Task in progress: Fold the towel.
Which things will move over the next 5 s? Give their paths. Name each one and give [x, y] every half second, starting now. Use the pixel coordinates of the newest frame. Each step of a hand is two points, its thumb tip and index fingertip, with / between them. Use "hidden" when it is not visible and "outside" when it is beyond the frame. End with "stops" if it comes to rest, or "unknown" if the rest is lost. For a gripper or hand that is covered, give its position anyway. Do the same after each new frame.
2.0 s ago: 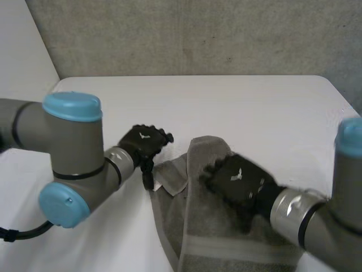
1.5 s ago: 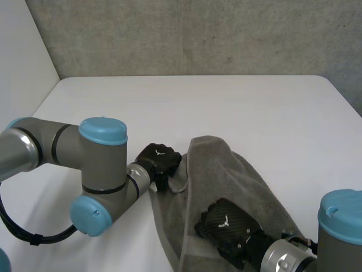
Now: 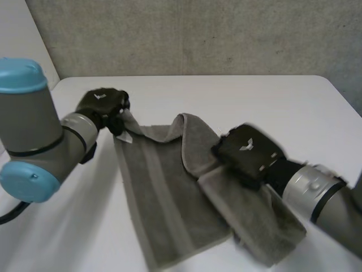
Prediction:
gray towel: [201, 193] [181, 122] [170, 111] [156, 87] [169, 145] [173, 146] [173, 146] [174, 145] [175, 141] [172, 134] [167, 120]
left robot hand: [120, 131]/[127, 110] [61, 35]/[66, 14] [65, 56]/[69, 38] [74, 60]/[78, 48] [87, 134]/[90, 124] [84, 126]/[88, 117] [86, 131]/[90, 121] [84, 132]/[89, 122] [57, 99]/[61, 86] [30, 62]/[33, 45] [53, 77]/[57, 65]
right robot hand: [233, 174]/[214, 154] [306, 55]/[300, 45] [266, 71]/[259, 60] [230, 56]/[221, 46] [245, 171]/[216, 143] [256, 190]/[232, 140] [251, 182]/[253, 131] [245, 170]/[247, 136] [273, 107]/[264, 94] [279, 76]/[264, 65] [258, 93]/[245, 82]

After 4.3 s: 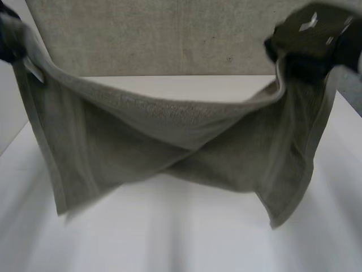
gray towel: [174, 139] [169, 126] [164, 112] [169, 143] [170, 142] [170, 143] [171, 144] [169, 67] [175, 80] [184, 119] [192, 158]
left robot hand: [20, 56]/[24, 37] [44, 71]/[47, 57] [67, 86]/[71, 77] [81, 144]/[85, 134] [74, 147]/[77, 138] [66, 132]/[70, 122] [44, 77]/[47, 62] outside outside outside [59, 137]/[60, 122]
right robot hand: [287, 69]/[271, 58] [267, 86]/[253, 75] [246, 104]/[234, 92] [243, 173]/[232, 157] [268, 161]/[254, 145] [277, 142]/[269, 131] [310, 83]/[299, 74] outside outside outside [313, 148]/[298, 136]

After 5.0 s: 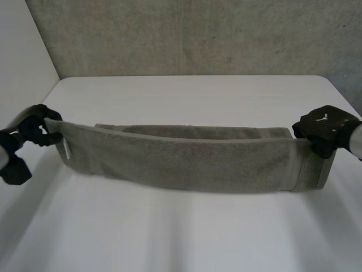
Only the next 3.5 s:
gray towel: [192, 158] [192, 153] [192, 150] [193, 150] [195, 150] [227, 157] [191, 155] [191, 155]
left robot hand: [59, 137]/[60, 122] [83, 134]/[79, 105] [99, 137]/[93, 97] [102, 148]/[98, 102] [104, 159]/[103, 107] [104, 161]/[102, 107] [104, 162]/[102, 108] [109, 165]/[109, 111]
right robot hand: [313, 148]/[298, 136] [299, 139]/[280, 113] [294, 139]/[274, 107] [301, 151]/[287, 128] [308, 164]/[300, 148] [307, 117]/[299, 96] [160, 158]/[140, 128] [249, 186]/[232, 163]

